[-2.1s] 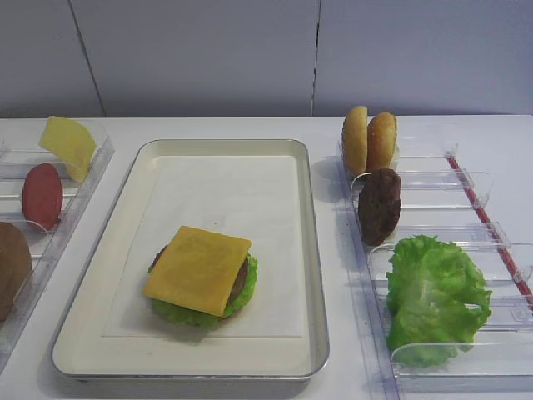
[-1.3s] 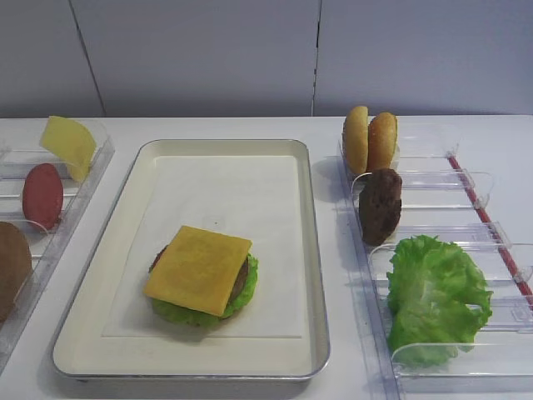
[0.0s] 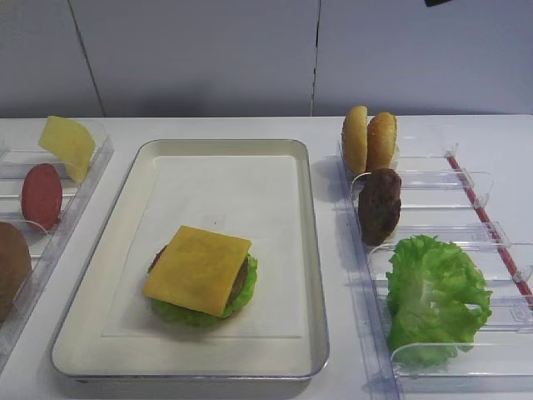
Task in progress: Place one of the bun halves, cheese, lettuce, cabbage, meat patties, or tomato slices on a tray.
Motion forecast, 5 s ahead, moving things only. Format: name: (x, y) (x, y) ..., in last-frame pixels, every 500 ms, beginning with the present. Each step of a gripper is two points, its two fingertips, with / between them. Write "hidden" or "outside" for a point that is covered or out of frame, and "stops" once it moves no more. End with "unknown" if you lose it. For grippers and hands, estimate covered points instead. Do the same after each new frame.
sesame bun top: (355, 141) (355, 141) (355, 141) (355, 141) (355, 141) (355, 141) (355, 141) (356, 135) (353, 111) (345, 76) (340, 62)
robot's right gripper: outside (343, 48)/(384, 48) (333, 81)/(372, 83) (330, 95)/(366, 96) (334, 115)/(370, 114) (338, 123)/(368, 122) (345, 127)/(367, 126) (346, 128)/(365, 127) (344, 98)/(362, 97) (320, 51)/(339, 53) outside

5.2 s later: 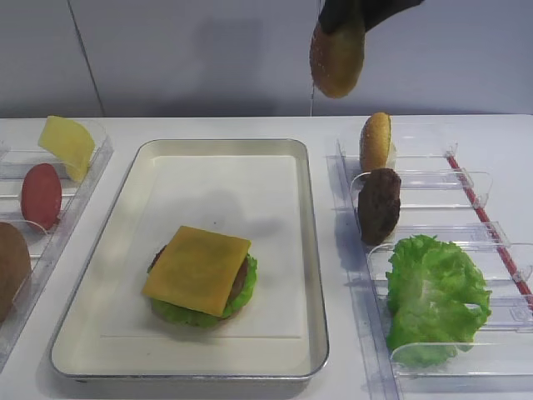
sesame bun top: (337, 55) (279, 132) (227, 152) (198, 193) (177, 230) (178, 242) (182, 239) (185, 239) (186, 247) (188, 257) (195, 260)
robot's right gripper: (325, 25)/(346, 29) (275, 98)/(294, 108) (237, 126)/(252, 140) (215, 153)/(227, 168) (180, 207)/(193, 219) (184, 214)/(198, 225) (187, 212)/(201, 222) (189, 211)/(202, 220) (190, 222)/(203, 232) (191, 229)/(210, 242) (211, 224)/(232, 238)

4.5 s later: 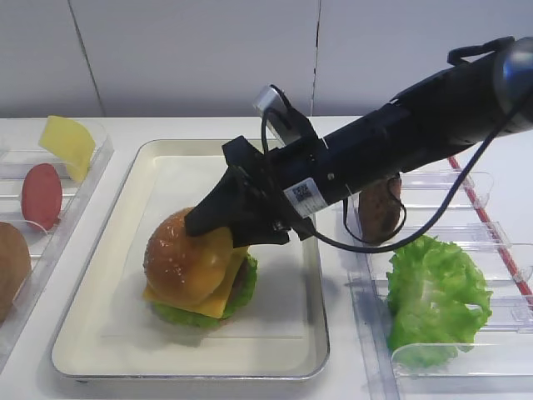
sesame bun top: (188, 257) (195, 259) (198, 261) stops
robot's right gripper: (191, 229)/(210, 242) (211, 223)/(232, 237) (229, 223)/(249, 236) (261, 197)/(278, 210) (283, 128)/(299, 134) (395, 103)/(418, 100) outside outside outside outside outside

